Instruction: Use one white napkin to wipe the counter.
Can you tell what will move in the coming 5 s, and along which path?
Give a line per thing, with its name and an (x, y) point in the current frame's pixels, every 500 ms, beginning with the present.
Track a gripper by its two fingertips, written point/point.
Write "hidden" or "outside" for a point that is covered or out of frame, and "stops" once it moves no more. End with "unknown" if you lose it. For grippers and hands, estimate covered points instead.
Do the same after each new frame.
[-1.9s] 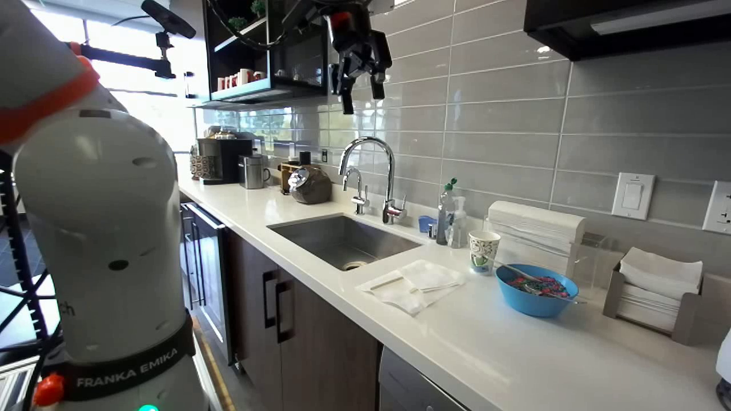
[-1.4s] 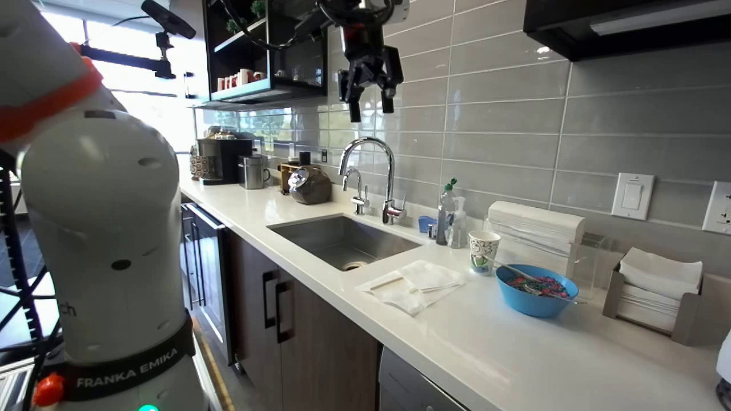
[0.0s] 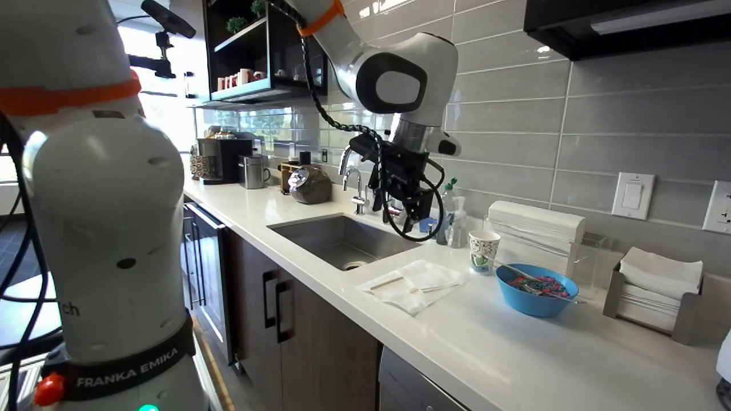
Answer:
gripper: (406, 232)/(377, 212) (415, 247)/(389, 225) (420, 277)/(398, 251) (422, 299)/(402, 271) (420, 313)/(404, 282) (416, 321)/(403, 290) (412, 315)/(404, 294) (402, 309)/(396, 293) (400, 299)/(400, 299) (412, 282)/(412, 282) (430, 268)/(430, 268)

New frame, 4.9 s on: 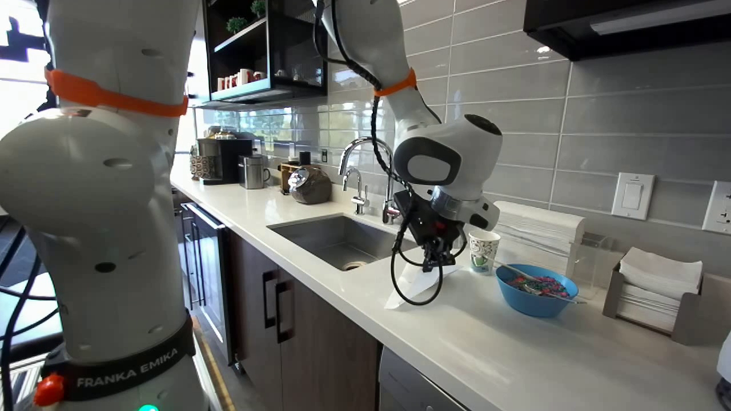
large white napkin: (417, 281) (432, 283) (455, 279) (468, 268) (478, 259) (491, 255) (506, 265) (520, 275) (543, 292) (577, 319) (612, 345)
small folded white napkin: (428, 274) (431, 281) (436, 288) (437, 293) stops
wooden stir stick: hidden hidden (437, 315) (444, 322) (446, 324) (453, 325) (455, 326) stops
cream plastic spoon: hidden hidden hidden (455, 301) (463, 306) (479, 313) (484, 315) (488, 316) stops
gripper: (425, 271)/(425, 270) (446, 263)/(446, 263) (464, 253)/(463, 253) (476, 240)/(476, 240) (480, 222)/(480, 222) (490, 211)/(490, 211) (502, 202)/(502, 202) (529, 229)/(528, 229) (542, 236)/(542, 236) (630, 296)/(629, 295) (660, 324)/(659, 324)

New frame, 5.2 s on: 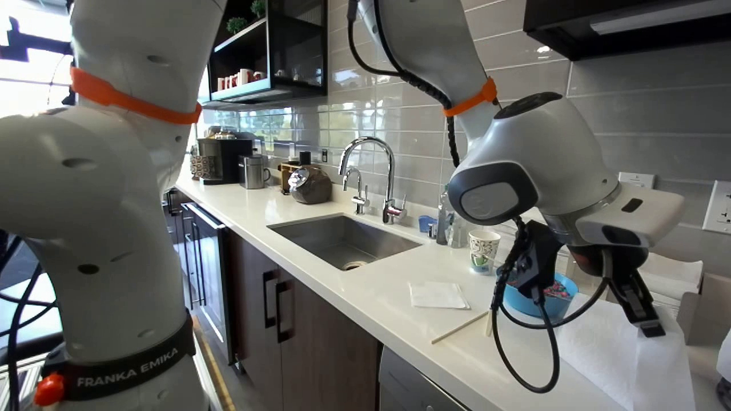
large white napkin: (626, 356) (639, 369) (630, 376) (630, 376) (630, 376) (631, 376) (634, 379) (637, 381) (632, 381) (606, 371) (586, 364)
gripper: (653, 331)/(652, 330) (673, 371)/(661, 349) (722, 342)/(673, 299) (701, 325)/(642, 293) (666, 331)/(609, 304) (686, 356)/(618, 332) (701, 395)/(628, 366) (682, 407)/(622, 380) (666, 398)/(647, 390) (626, 389)/(625, 388) (581, 356)/(580, 355)

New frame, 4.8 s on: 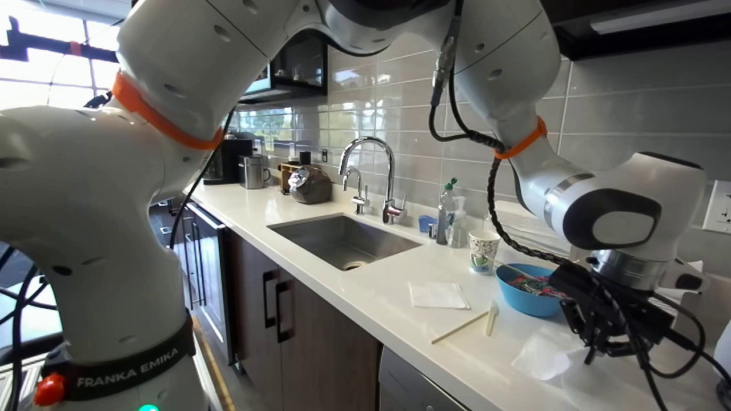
large white napkin: (589, 365) (578, 362) (557, 352) (538, 347) (541, 365) (530, 362) (519, 359) (517, 358) (549, 368) (582, 379) (627, 393)
gripper: (588, 362)/(587, 362) (582, 362)/(582, 362) (553, 349)/(552, 349) (512, 330)/(511, 330) (531, 362)/(531, 362) (549, 353)/(548, 353) (491, 328)/(491, 328) (508, 354)/(507, 353) (540, 356)/(539, 355) (589, 373)/(588, 373) (647, 399)/(646, 398)

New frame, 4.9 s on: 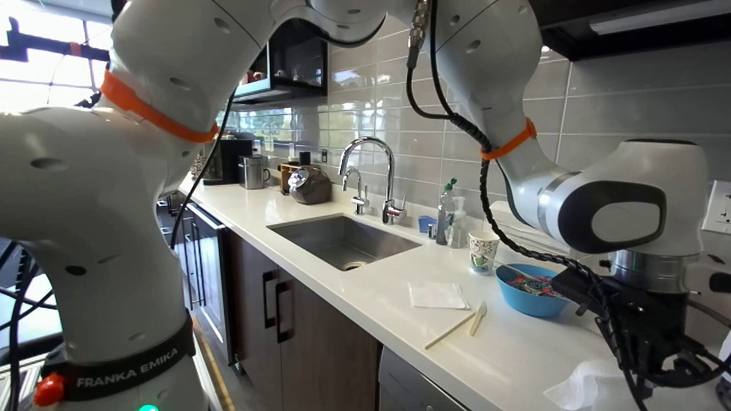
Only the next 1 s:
gripper: (641, 395)/(640, 394) outside/(647, 391) (707, 385)/(640, 343)

